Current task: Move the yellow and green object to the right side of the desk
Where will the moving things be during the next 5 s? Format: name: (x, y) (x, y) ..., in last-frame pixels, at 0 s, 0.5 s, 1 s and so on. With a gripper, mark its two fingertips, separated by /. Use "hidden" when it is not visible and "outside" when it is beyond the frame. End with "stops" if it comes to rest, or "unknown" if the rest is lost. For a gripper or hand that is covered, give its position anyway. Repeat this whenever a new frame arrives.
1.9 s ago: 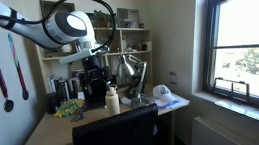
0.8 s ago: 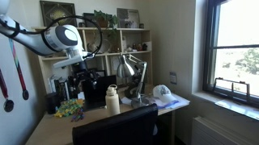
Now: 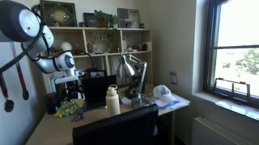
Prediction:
yellow and green garland: (69, 108) (69, 108) (69, 108) (69, 109) (69, 109) (69, 109) (69, 105) (71, 98) (67, 93) (64, 90) (66, 92)
gripper: (82, 98)/(70, 101) (81, 102)/(70, 103) (77, 104)/(68, 105) (75, 110)/(67, 110) (74, 112)/(70, 112) (73, 112)/(72, 112) (73, 105)/(72, 105) (72, 93)/(71, 93) (67, 86)/(66, 86) stops

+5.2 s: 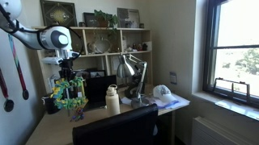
yellow and green garland: (68, 94) (81, 93) (95, 93) (109, 89) (124, 84) (139, 79) (147, 82) (144, 87) (139, 89) (134, 92) (129, 105)
gripper: (70, 85)/(69, 85) (83, 87)/(82, 87) (97, 86)/(96, 85) (111, 81)/(110, 80) (126, 75)/(125, 75) (137, 73)/(136, 72) (143, 76)/(142, 76) (142, 82)/(141, 82) (140, 83)/(139, 82) (135, 84)/(133, 82) (137, 85)/(132, 80)

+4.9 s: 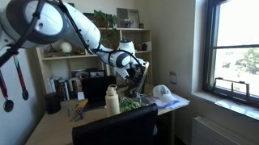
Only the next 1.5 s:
gripper: (137, 85)/(132, 80) (137, 82)/(131, 77) (130, 77)/(124, 75) (106, 71)/(98, 71)

